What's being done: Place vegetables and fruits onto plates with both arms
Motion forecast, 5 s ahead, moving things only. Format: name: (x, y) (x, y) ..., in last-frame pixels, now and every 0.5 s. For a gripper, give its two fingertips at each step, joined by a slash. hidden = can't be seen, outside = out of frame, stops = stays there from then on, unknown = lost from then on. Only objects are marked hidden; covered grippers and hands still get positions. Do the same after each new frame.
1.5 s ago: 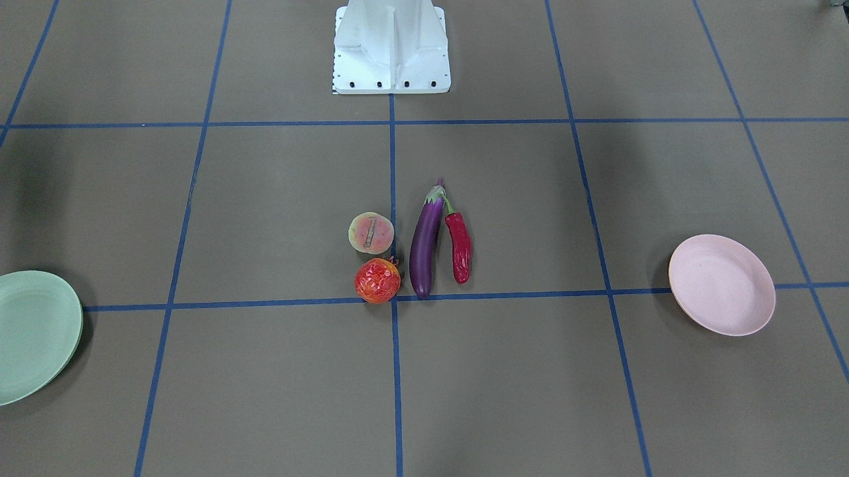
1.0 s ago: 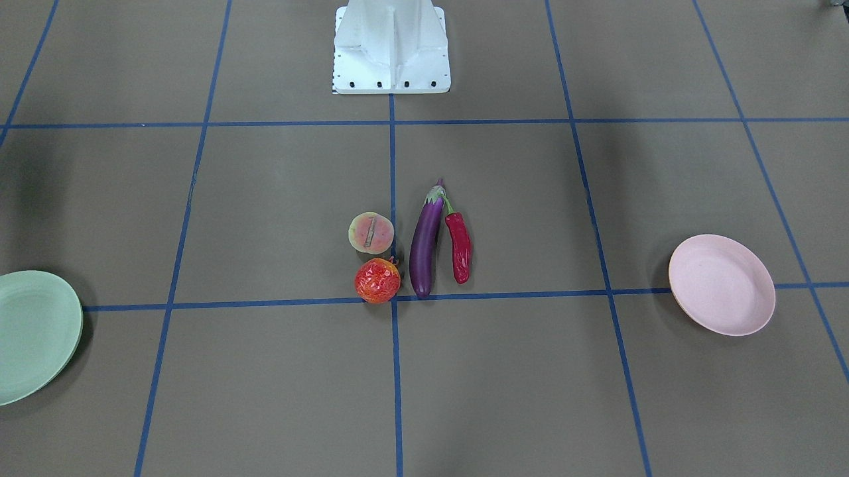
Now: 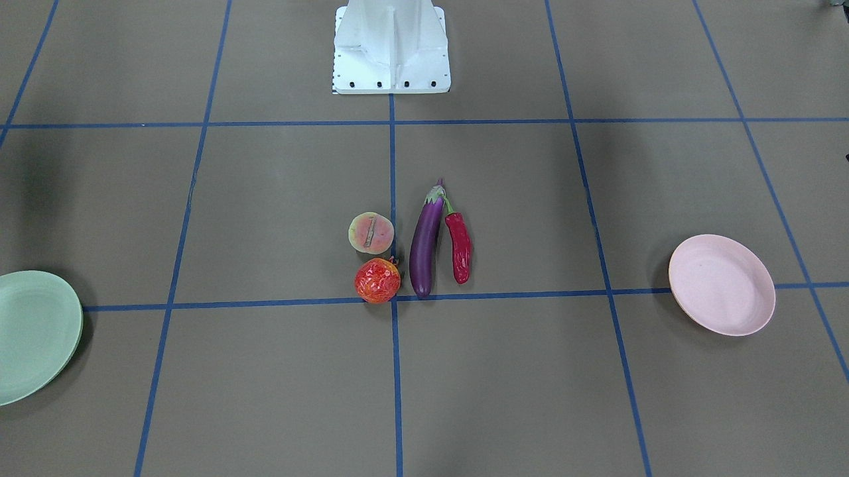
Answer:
red chili pepper: (459, 244) (459, 244) (459, 244) (459, 244) (459, 244) (459, 244) (461, 245) (483, 253) (602, 292) (708, 325) (723, 319)
robot's left gripper: outside/(847, 164) (773, 193)/(732, 189) (639, 215)/(594, 214) (536, 226)/(491, 231) (497, 233)/(454, 239) (484, 238)/(445, 242) (474, 240)/(447, 243) (471, 245)/(456, 246) (572, 282)/(556, 284) (719, 320)/(702, 323) (759, 320)/(742, 323)
robot's right gripper: outside outside (7, 218)/outside (16, 217)/outside (24, 218)/outside (29, 217)/outside (31, 217)/outside (35, 218)/outside (70, 231)/(16, 248) (164, 231)/(113, 252) (264, 239)/(215, 253)

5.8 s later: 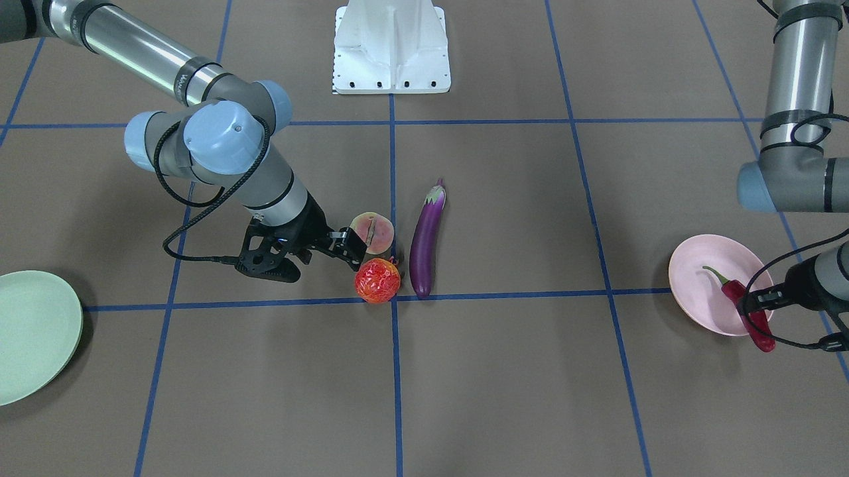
red pomegranate: (378, 280) (378, 280) (378, 280) (378, 281) (379, 286) (379, 291) (310, 323) (129, 352) (69, 339) (33, 317) (1, 299)
robot's left gripper: (766, 306)/(741, 310) (780, 299)/(734, 307) (779, 298)/(733, 307) (779, 297)/(733, 306) (779, 296)/(733, 305) (733, 290)/(688, 299) (594, 251)/(551, 259) (496, 222)/(453, 225) (455, 212)/(409, 212) (447, 212)/(402, 208) (445, 221)/(401, 211)
robot's right gripper: (358, 267)/(313, 261) (378, 274)/(337, 261) (390, 279)/(352, 263) (392, 292)/(354, 275) (395, 290)/(358, 274) (397, 296)/(365, 283) (330, 339)/(294, 323) (157, 365)/(119, 354) (48, 338)/(6, 336) (13, 307)/outside (7, 294)/outside

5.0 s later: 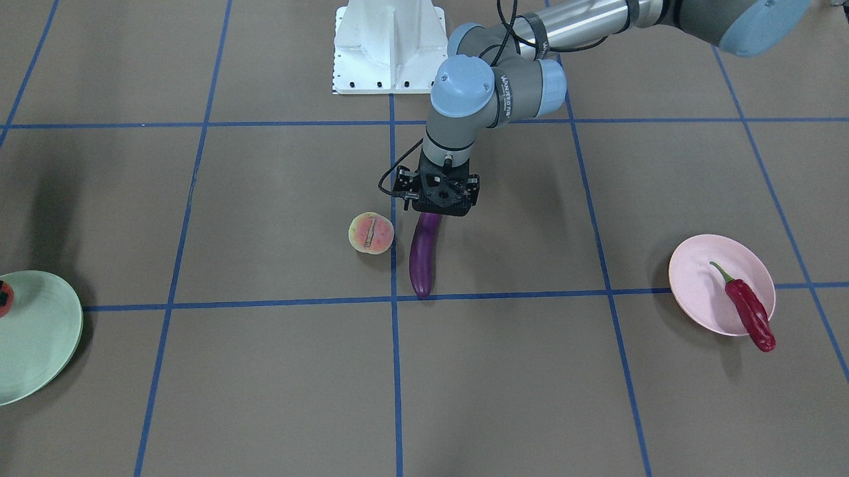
purple eggplant: (424, 241) (417, 240) (417, 240) (486, 248) (558, 257) (631, 265) (676, 262) (701, 267) (709, 271) (702, 273) (700, 273)
robot's left gripper: (447, 219)/(403, 210) (425, 232)/(394, 225) (425, 237)/(402, 231) (426, 239)/(409, 235) (495, 252)/(476, 250) (616, 256)/(599, 260) (684, 253)/(668, 259) (707, 258)/(690, 263) (719, 260)/(690, 267) (733, 259)/(684, 270) (732, 260)/(683, 271)
robot's right gripper: (7, 294)/outside (2, 295)/outside (0, 295)/outside (9, 292)/outside (104, 270)/(52, 269) (203, 240)/(155, 235) (232, 229)/(186, 223) (237, 228)/(190, 222) (246, 226)/(200, 220) (309, 209)/(266, 199) (351, 203)/(313, 191)

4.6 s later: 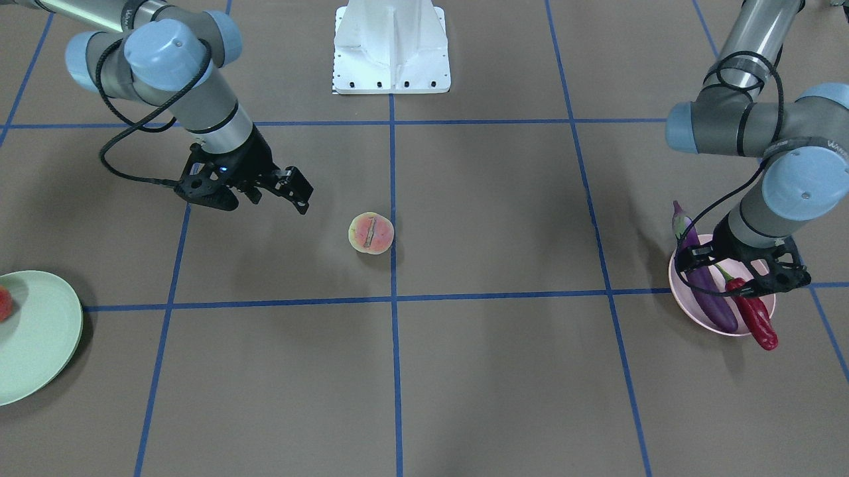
pink-yellow peach: (371, 233) (371, 233) (371, 233) (371, 233) (372, 233) (373, 234) (374, 234) (321, 254) (218, 291) (121, 316) (33, 327)
robot's right gripper: (321, 205)/(279, 194) (356, 206)/(320, 193) (373, 228)/(343, 212) (381, 235)/(352, 219) (382, 239)/(353, 223) (384, 238)/(355, 222) (384, 237)/(359, 223) (370, 255)/(345, 239) (266, 300)/(238, 283) (125, 322)/(89, 310) (40, 325)/outside

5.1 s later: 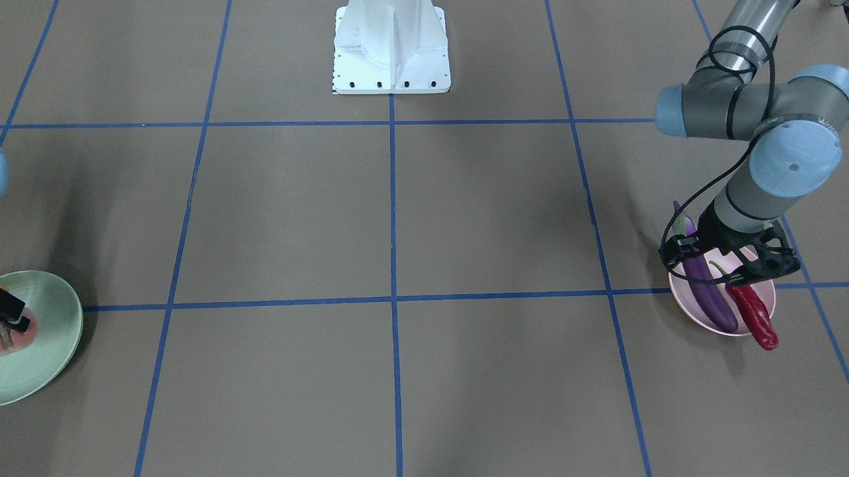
robot's left gripper: (717, 253)/(669, 265) (715, 253)/(667, 265) (713, 250)/(665, 262) (714, 224)/(665, 230) (767, 211)/(717, 208) outside/(818, 176) outside outside outside outside outside
robot's right gripper: (30, 326)/outside (29, 327)/outside (29, 325)/outside outside outside outside outside outside outside stops

